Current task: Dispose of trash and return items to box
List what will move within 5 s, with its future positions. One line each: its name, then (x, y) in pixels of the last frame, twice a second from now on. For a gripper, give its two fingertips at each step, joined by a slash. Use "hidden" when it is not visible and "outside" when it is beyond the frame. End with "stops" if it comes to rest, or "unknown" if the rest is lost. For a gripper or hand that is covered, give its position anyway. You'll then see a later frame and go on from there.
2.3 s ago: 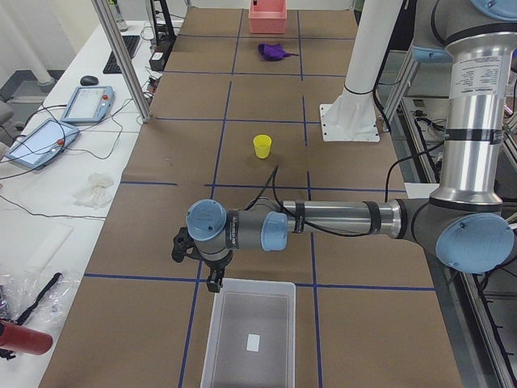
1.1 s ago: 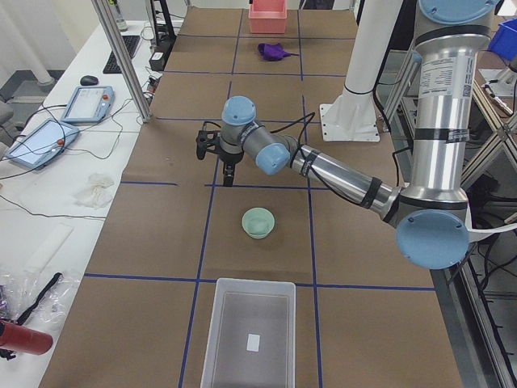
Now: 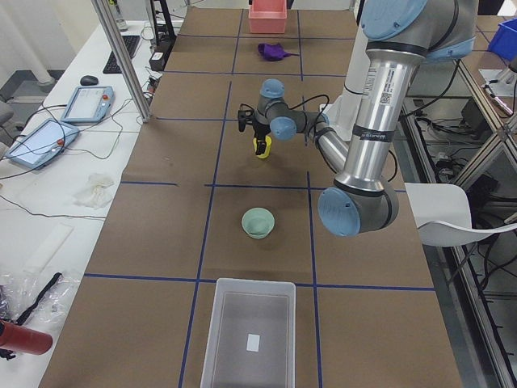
yellow cup: (263, 146) (263, 146) (263, 146) (263, 146) (238, 145) (212, 146) (181, 190) (167, 226) (174, 261) (200, 280) (225, 299)
purple cloth: (275, 52) (275, 52) (275, 52) (275, 52) (275, 52) (275, 52) (275, 52) (274, 52) (269, 50) (258, 33) (249, 17)
robot's left gripper: (257, 155)/(256, 139) (261, 155)/(260, 140) (264, 156)/(264, 143) (263, 151)/(263, 149) (241, 136)/(241, 136) (207, 151)/(207, 150) (175, 193)/(175, 193) (157, 231)/(158, 231) (165, 268)/(166, 267) (192, 293)/(193, 293) (220, 307)/(220, 306)
robot's right gripper: (251, 5)/(250, 0) (251, 5)/(250, 0) (251, 5)/(250, 0) (251, 5)/(250, 0) (250, 12)/(250, 8) (256, 39)/(257, 33) (267, 49)/(267, 42) (268, 50)/(268, 46) (264, 40)/(264, 40) (258, 17)/(258, 17) outside

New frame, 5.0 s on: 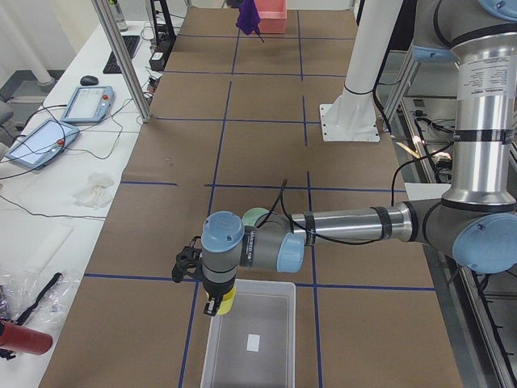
yellow cup: (224, 297) (238, 310) (253, 323) (268, 336) (263, 339) (259, 342) (258, 343) (260, 342) stops
pale green bowl: (258, 222) hidden hidden hidden hidden (258, 222) (258, 222) (258, 222) (258, 222) (260, 217) (263, 210)
purple cloth: (249, 17) (248, 12) (247, 7) (246, 3) (255, 3) (263, 4) (267, 6) (266, 9) stops
robot's left gripper: (218, 306)/(218, 305) (239, 309)/(239, 308) (245, 305)/(247, 299) (219, 282)/(230, 256) (204, 244)/(215, 219) (224, 237)/(231, 213) (234, 241)/(240, 217) (247, 237)/(251, 215) (254, 242)/(258, 221) (259, 241)/(262, 223) (261, 226)/(261, 226)

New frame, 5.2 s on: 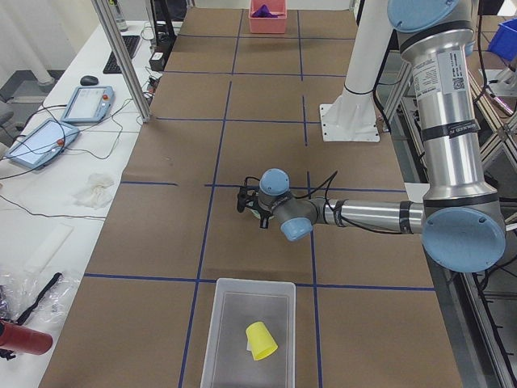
yellow cup: (262, 340) (262, 340) (262, 340) (262, 340) (262, 340) (262, 340) hidden hidden (270, 311) (268, 315) (267, 319)
pale green bowl: (265, 207) (251, 232) (238, 258) (245, 294) (253, 331) (257, 359) (255, 366) (255, 358) (255, 352) stops
robot's left gripper: (263, 219)/(263, 218) (251, 224)/(251, 223) (233, 279)/(233, 278) (249, 343)/(250, 342) (262, 372)/(262, 371) (260, 380)/(260, 374) (239, 383)/(238, 344) (204, 346)/(208, 308) (193, 273)/(200, 244) (202, 275)/(207, 247) (215, 279)/(219, 251)
robot's right gripper: outside outside outside outside outside outside outside outside stops

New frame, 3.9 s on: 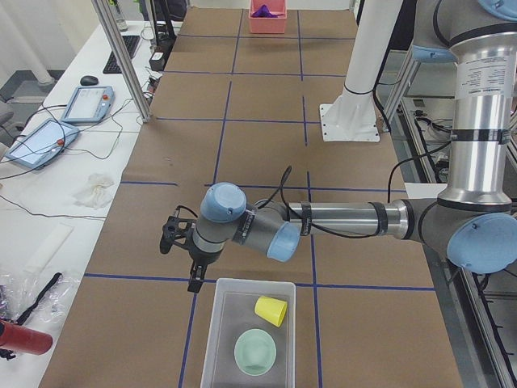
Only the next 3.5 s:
robot's left gripper: (192, 287)/(199, 257) (199, 270)/(204, 243) (211, 279)/(215, 251) (222, 280)/(228, 252) stops

